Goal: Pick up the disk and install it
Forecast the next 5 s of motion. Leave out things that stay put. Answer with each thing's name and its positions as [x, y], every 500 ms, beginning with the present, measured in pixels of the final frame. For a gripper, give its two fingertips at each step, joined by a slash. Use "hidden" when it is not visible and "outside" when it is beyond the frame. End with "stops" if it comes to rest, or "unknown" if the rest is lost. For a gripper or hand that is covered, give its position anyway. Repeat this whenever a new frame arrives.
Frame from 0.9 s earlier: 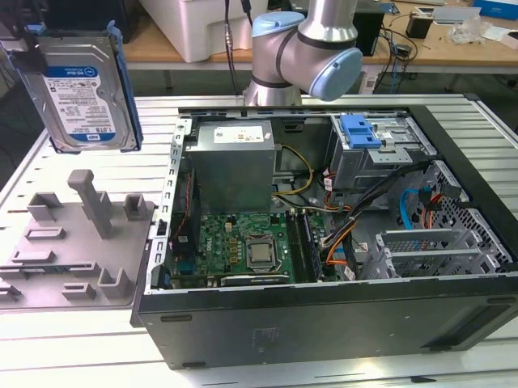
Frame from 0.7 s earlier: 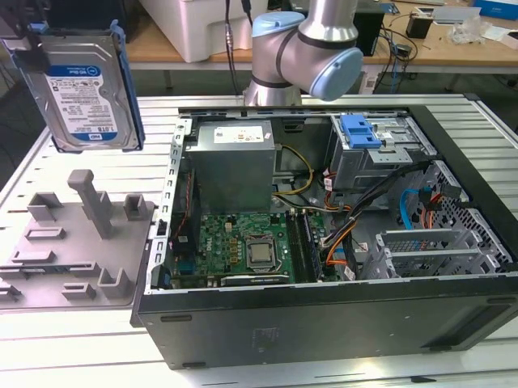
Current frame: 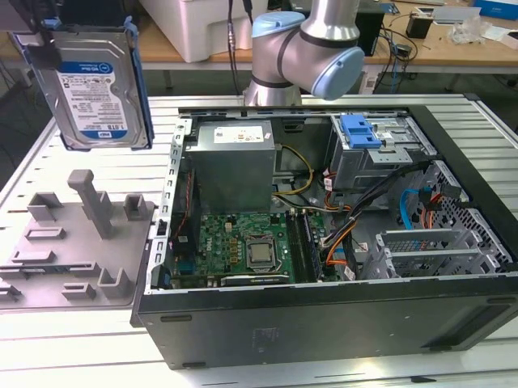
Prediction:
hard disk in blue caddy: [91, 90] [97, 90] [105, 91] [115, 92] [125, 94] [137, 96] [154, 99] [168, 101] [186, 104] [201, 106] [212, 108]
gripper: [56, 57]/[48, 69] [63, 56]/[56, 67] [72, 57]/[64, 69] [82, 59]/[75, 71] [93, 61]/[86, 73] [107, 63]/[101, 75] [121, 65]/[117, 77] [135, 67]/[131, 79] [152, 69]/[149, 81] [170, 71]/[168, 83] [182, 73]/[181, 86]

